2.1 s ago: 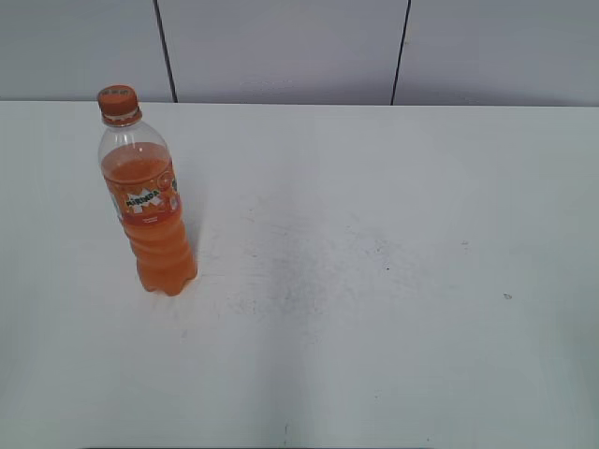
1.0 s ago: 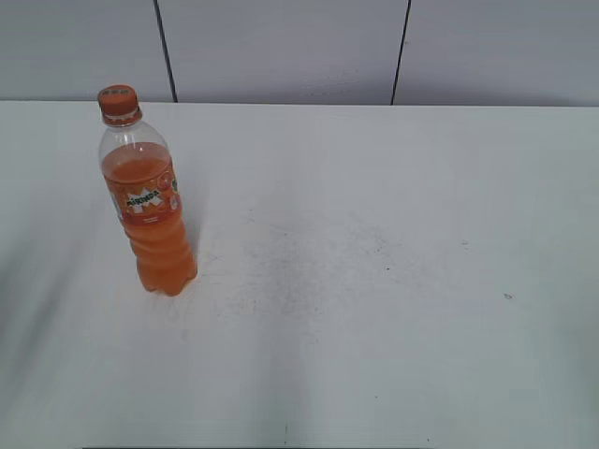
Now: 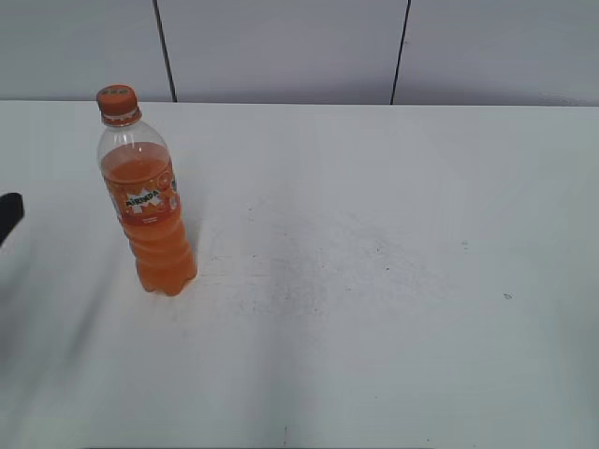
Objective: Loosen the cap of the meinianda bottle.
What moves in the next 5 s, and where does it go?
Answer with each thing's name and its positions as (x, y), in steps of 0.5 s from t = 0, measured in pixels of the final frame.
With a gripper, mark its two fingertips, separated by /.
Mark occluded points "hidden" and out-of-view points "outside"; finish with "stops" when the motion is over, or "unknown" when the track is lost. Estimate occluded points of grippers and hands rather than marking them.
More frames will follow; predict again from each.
orange Mirinda soda bottle: (147, 198) (147, 198) (147, 198) (147, 198) (149, 197) (154, 191) (200, 187) (270, 189) (299, 194) stops
orange bottle cap: (117, 99) (117, 99) (117, 99) (117, 99) (121, 97) (132, 91) (186, 86) (263, 91) (297, 102) (299, 106) (300, 107)
robot's left gripper: outside/(1, 188) (76, 217)/(117, 251) (97, 195)/(115, 232) (123, 206)/(127, 243) (178, 220)/(176, 256) (189, 218)/(188, 241) (227, 219)/(228, 242) (327, 197)/(329, 224) (330, 217)/(334, 243) stops

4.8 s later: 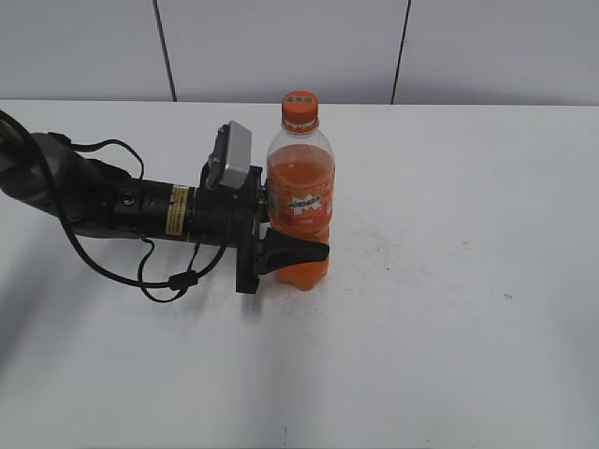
robot's right gripper: outside outside outside outside (569, 23)/outside (387, 42)/(436, 57) (316, 63)/(365, 74) (285, 92)/(333, 99) (283, 111)/(330, 112) (276, 103)/(318, 106) (282, 112)/(316, 113)

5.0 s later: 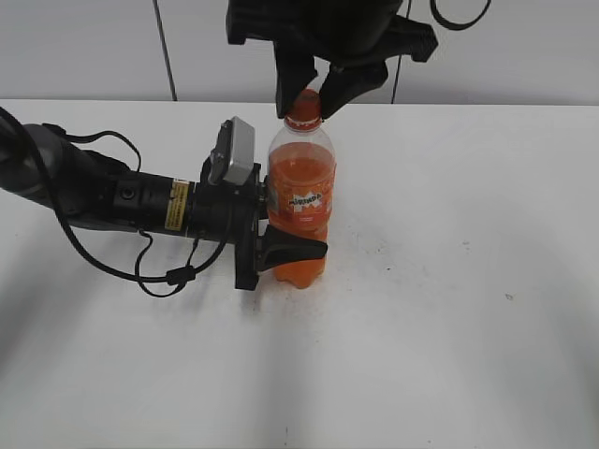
orange bottle cap: (303, 105) (303, 106) (294, 110) (291, 113) (293, 116) (298, 117) (302, 117) (302, 117) (303, 118) (305, 117) (310, 114)
robot's right gripper: (285, 113)/(316, 114) (290, 116)/(314, 106) (283, 130)/(293, 110) (291, 137)/(287, 112) (302, 136)/(285, 112) (307, 131)/(285, 109) (310, 131)/(289, 109) (311, 131)/(288, 109) (311, 129)/(283, 113) (313, 128)/(283, 114) (316, 120)/(286, 117)

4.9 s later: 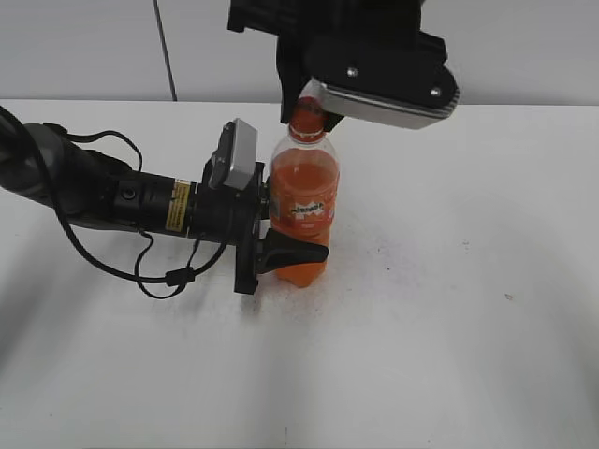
orange Mirinda soda bottle: (304, 200) (307, 199) (304, 196) (304, 196) (304, 196) (304, 194) (303, 191) (302, 187) stops
orange bottle cap: (308, 115) (315, 112) (319, 100) (304, 56) (321, 17) (425, 10) (528, 26) (591, 152) (559, 246) (552, 248) (549, 255)
robot's left gripper: (331, 219)/(333, 246) (330, 218)/(333, 246) (330, 218)/(333, 244) (330, 217)/(333, 244) (329, 217)/(333, 244) (329, 214)/(333, 240) (328, 213)/(333, 238) (327, 207)/(332, 232) stops
robot's right gripper: (316, 122)/(285, 116) (322, 114)/(292, 114) (326, 105)/(295, 102) (313, 58)/(287, 32) (325, 43)/(327, 14) (397, 12)/outside (519, 35)/(546, 31) (577, 176)/outside (540, 255)/(564, 257) (535, 255)/(559, 257) (534, 253)/(557, 256)

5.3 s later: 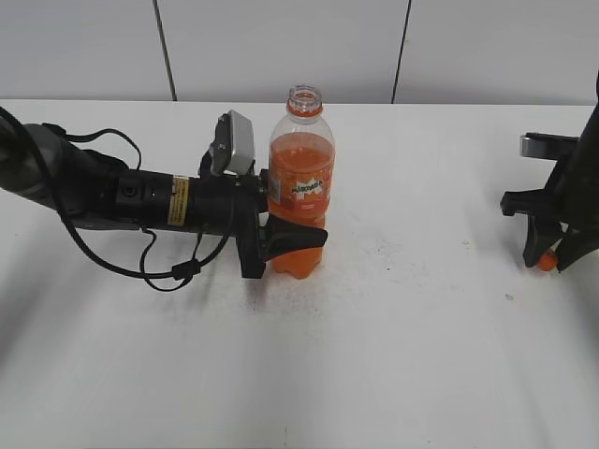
orange bottle cap: (547, 260) (542, 263) (535, 271) stops
robot's left gripper: (326, 206)/(332, 230) (326, 206)/(332, 230) (326, 206)/(332, 230) (326, 205)/(332, 229) (327, 195)/(337, 232) (327, 146)/(338, 184) (315, 57)/(327, 99) outside (43, 33)/(103, 41) outside/(28, 156) outside
robot's right gripper: (530, 267)/(553, 270) (529, 275)/(553, 278) (518, 272)/(566, 278) (516, 218)/(565, 223) (517, 205)/(567, 211) (518, 206)/(568, 212) (521, 194)/(571, 199) (519, 152)/(568, 158) (523, 135)/(573, 141) (555, 142)/outside outside

